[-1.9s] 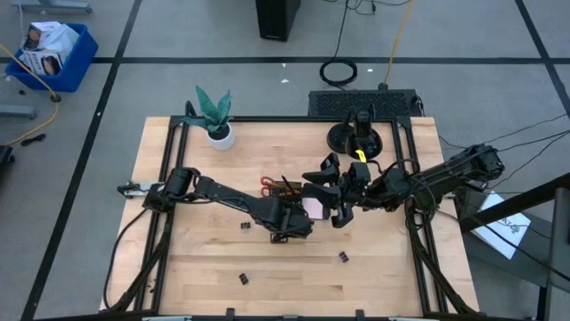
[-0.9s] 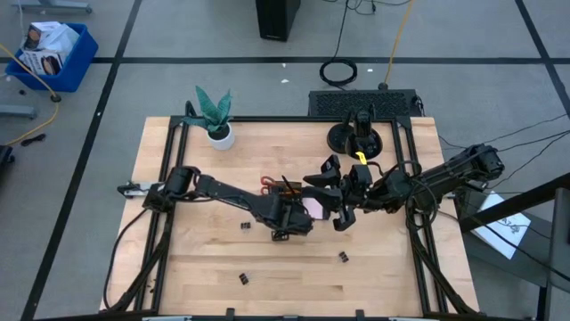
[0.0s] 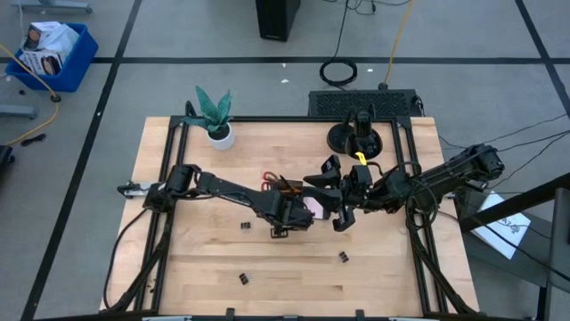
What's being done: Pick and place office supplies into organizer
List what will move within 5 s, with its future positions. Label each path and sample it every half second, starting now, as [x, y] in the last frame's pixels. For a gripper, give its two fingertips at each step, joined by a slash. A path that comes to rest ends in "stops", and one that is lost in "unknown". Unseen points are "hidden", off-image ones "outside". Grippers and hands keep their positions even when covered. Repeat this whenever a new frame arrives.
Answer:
robot's right gripper: [306, 187]/[305, 178] [306, 187]/[305, 179] [306, 187]/[305, 178] [306, 187]/[305, 179] [306, 187]/[305, 178] [306, 187]/[305, 178] [306, 187]/[305, 178] [308, 189]/[306, 181] [310, 199]/[308, 190] [311, 210]/[309, 201] [310, 210]/[308, 201]

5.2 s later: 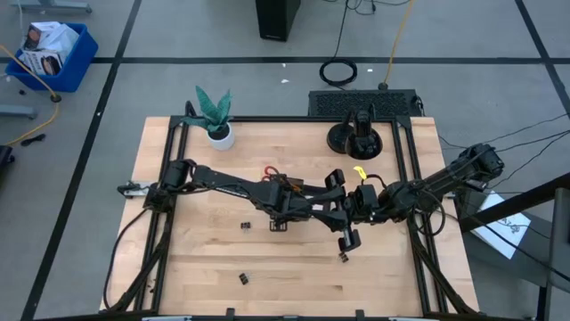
robot's left gripper: [281, 194]/[281, 206] [281, 193]/[284, 205] [280, 197]/[284, 208] [280, 198]/[283, 210] [274, 198]/[276, 210] [276, 197]/[276, 209] [284, 205]/[283, 218] [286, 201]/[286, 214] stops

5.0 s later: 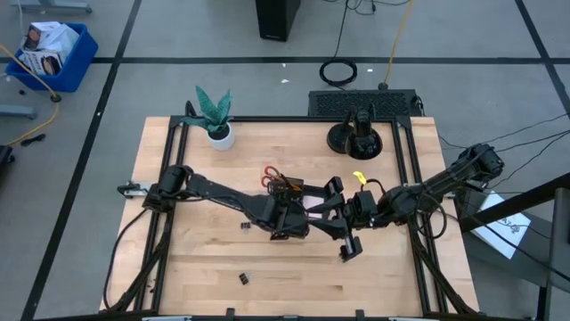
robot's left gripper: [284, 198]/[285, 210] [278, 202]/[279, 214] [276, 198]/[278, 210] [275, 200]/[278, 212] [269, 198]/[273, 209] [267, 202]/[272, 213] [256, 204]/[263, 215] [239, 233]/[245, 247] [234, 246]/[237, 260] [243, 241]/[246, 255] [245, 224]/[250, 236]
robot's right gripper: [310, 221]/[308, 211] [311, 221]/[309, 212] [311, 221]/[309, 211] [311, 221]/[309, 211] [311, 220]/[309, 211] [312, 220]/[310, 210] [312, 220]/[310, 211] [324, 228]/[320, 218] [343, 258]/[337, 248] [341, 261]/[336, 251] [330, 263]/[326, 252]

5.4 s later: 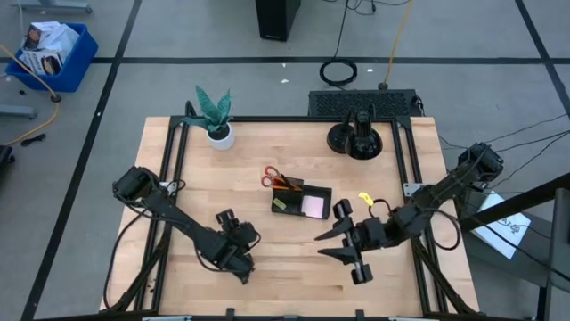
robot's left gripper: [242, 225]/[247, 236] [245, 225]/[249, 237] [242, 222]/[245, 233] [245, 222]/[248, 234] [245, 224]/[247, 232] [249, 229]/[249, 230] [253, 234]/[253, 234] [270, 228]/[270, 228] [289, 214]/[289, 214] [297, 219]/[297, 219] [297, 212]/[297, 212]
robot's right gripper: [319, 249]/[316, 239] [315, 249]/[313, 239] [314, 248]/[311, 238] [312, 245]/[310, 235] [312, 245]/[310, 235] [312, 245]/[310, 235] [313, 245]/[310, 235] [319, 239]/[317, 229] [332, 230]/[330, 219] stops

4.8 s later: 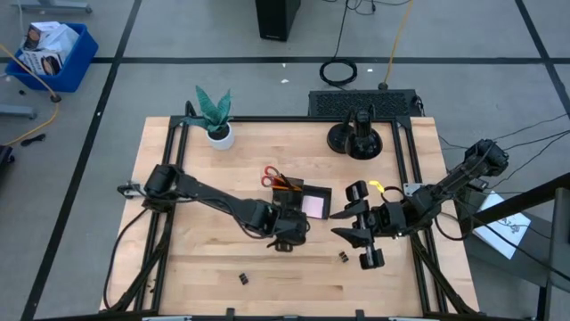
robot's left gripper: [296, 217]/[296, 217] [295, 207]/[295, 207] [294, 204]/[294, 204] [293, 204]/[293, 204] [292, 200]/[292, 200] [291, 199]/[291, 199] [291, 199]/[291, 199] [293, 197]/[293, 199] [295, 194]/[295, 200] [295, 192]/[295, 200] [296, 195]/[297, 206]

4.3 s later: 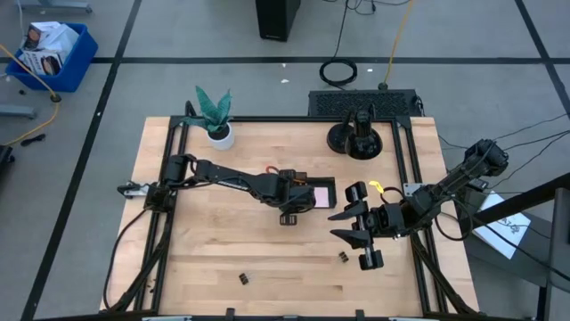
robot's left gripper: [295, 192]/[295, 200] [295, 193]/[295, 203] [294, 199]/[295, 210] [294, 197]/[295, 208] [290, 198]/[291, 209] [288, 195]/[289, 206] [279, 198]/[281, 209] [256, 252]/[258, 265] [240, 282]/[245, 293] [243, 286]/[249, 296] [235, 269]/[232, 281]

